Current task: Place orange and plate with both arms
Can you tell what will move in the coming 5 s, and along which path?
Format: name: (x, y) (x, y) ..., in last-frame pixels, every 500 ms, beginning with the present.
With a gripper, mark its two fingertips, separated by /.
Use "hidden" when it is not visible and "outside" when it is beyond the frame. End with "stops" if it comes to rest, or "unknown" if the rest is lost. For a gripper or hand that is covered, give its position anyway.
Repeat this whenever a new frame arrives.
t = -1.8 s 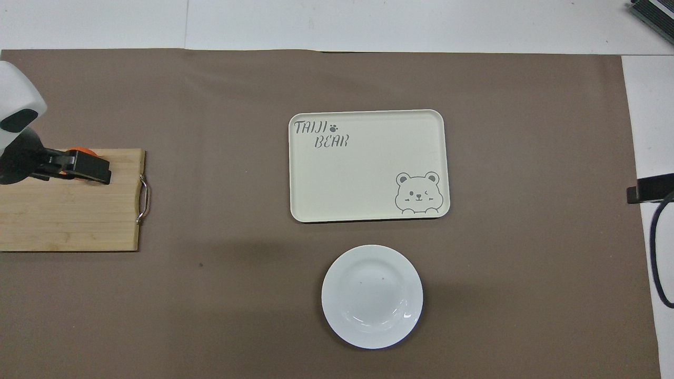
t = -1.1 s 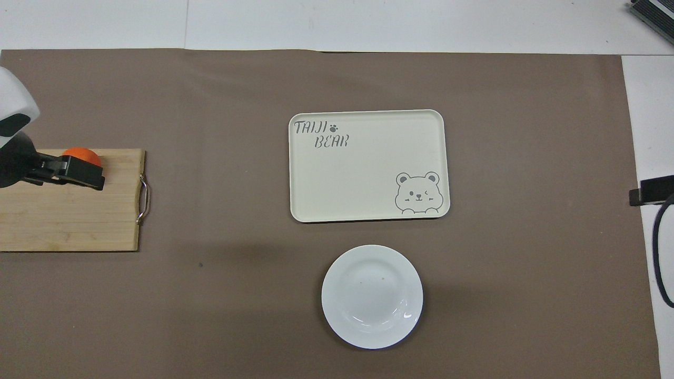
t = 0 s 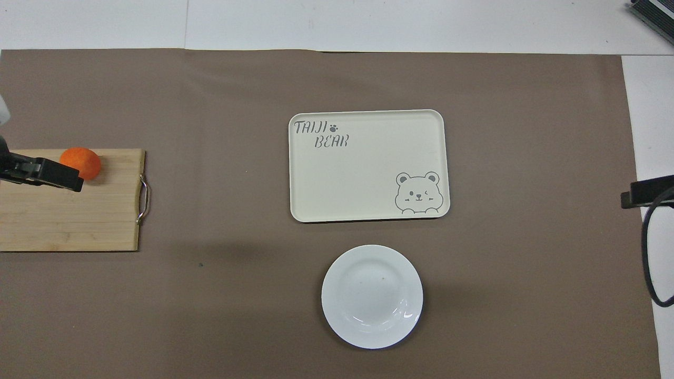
orange: (80, 163) (80, 163) (80, 163) (80, 163) (80, 163) (80, 163) (79, 162) (60, 148) (66, 146) (85, 160) (149, 188)
robot's left gripper: (73, 183)/(17, 177) (54, 185)/outside (27, 174)/outside (47, 157)/(2, 148) (73, 153)/(33, 145) (93, 160)/(56, 153) (97, 165)/(69, 159) (79, 148)/(48, 145) (95, 140)/(59, 142) (101, 161)/(61, 163) (179, 184)/(141, 187)

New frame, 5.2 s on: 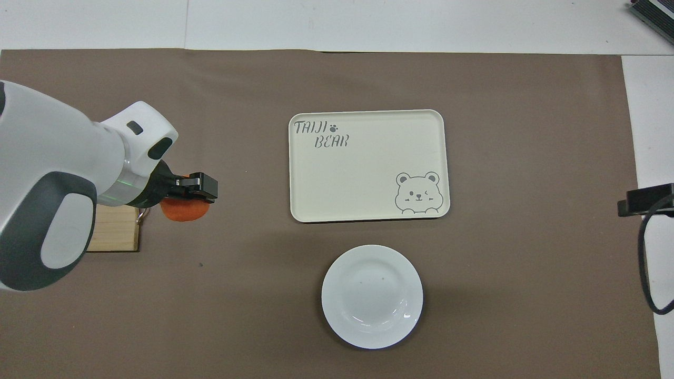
orange: (185, 200) (251, 232) (313, 261) (357, 290) (378, 308) (384, 314) stops
robot's left gripper: (208, 195)/(172, 198) (275, 230)/(243, 231) (335, 259)/(304, 258) (376, 288)/(347, 285) (400, 298)/(362, 294) (365, 258)/(324, 256) (296, 199)/(255, 200) (208, 159)/(166, 158) (147, 148)/(99, 145) (109, 160)/(54, 160) (107, 171)/(52, 173)
robot's right gripper: outside/(631, 211) outside/(630, 211) outside/(630, 211) outside/(630, 211) outside/(630, 212) (644, 231)/(594, 232) (583, 271)/(546, 274) (535, 292)/(511, 299) (499, 304)/(480, 306) (458, 310)/(437, 310) (430, 309)/(410, 307)

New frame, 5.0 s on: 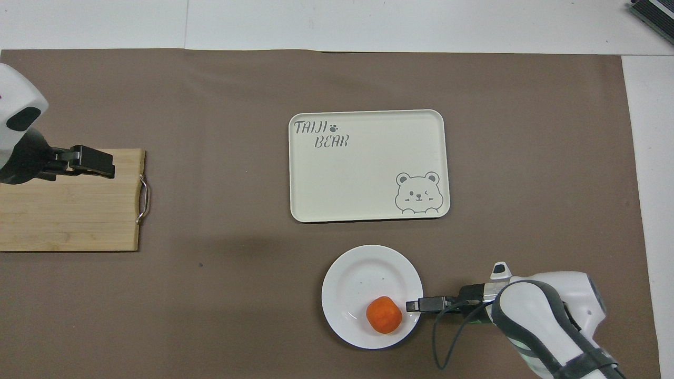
orange: (384, 315) (384, 315) (382, 313) (377, 308) (360, 292) (346, 259) (366, 223) (352, 173) (344, 136) (341, 145) (341, 156)
white round plate: (372, 297) (372, 297) (372, 295) (369, 292) (365, 285) (369, 271) (381, 227) (379, 169) (370, 133) (365, 144) (364, 156)
robot's right gripper: (430, 309)/(410, 307) (426, 309)/(410, 306) (415, 309)/(413, 308) (412, 304)/(411, 304) (408, 297)/(407, 297) (417, 285)/(416, 285) (440, 251)/(440, 251) (438, 173)/(437, 172) (413, 151)/(412, 150) (407, 160)/(406, 159) (405, 173)/(404, 173)

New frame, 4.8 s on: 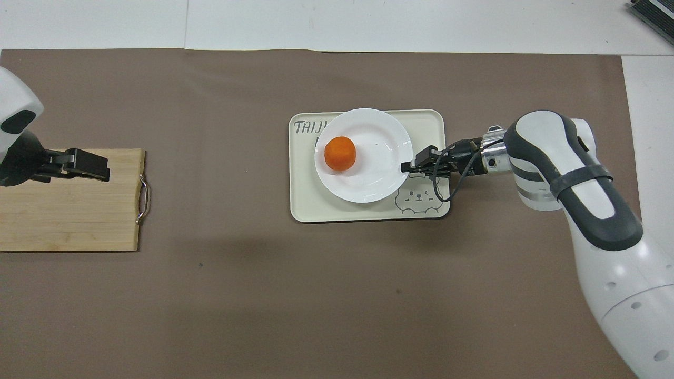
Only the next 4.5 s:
robot's right gripper: (405, 170)/(404, 169) (412, 173)/(406, 168) (451, 163)/(432, 153) (516, 154)/(481, 149) (594, 152)/(549, 151) (671, 170)/(613, 169) outside/(623, 179) outside/(622, 186) stops

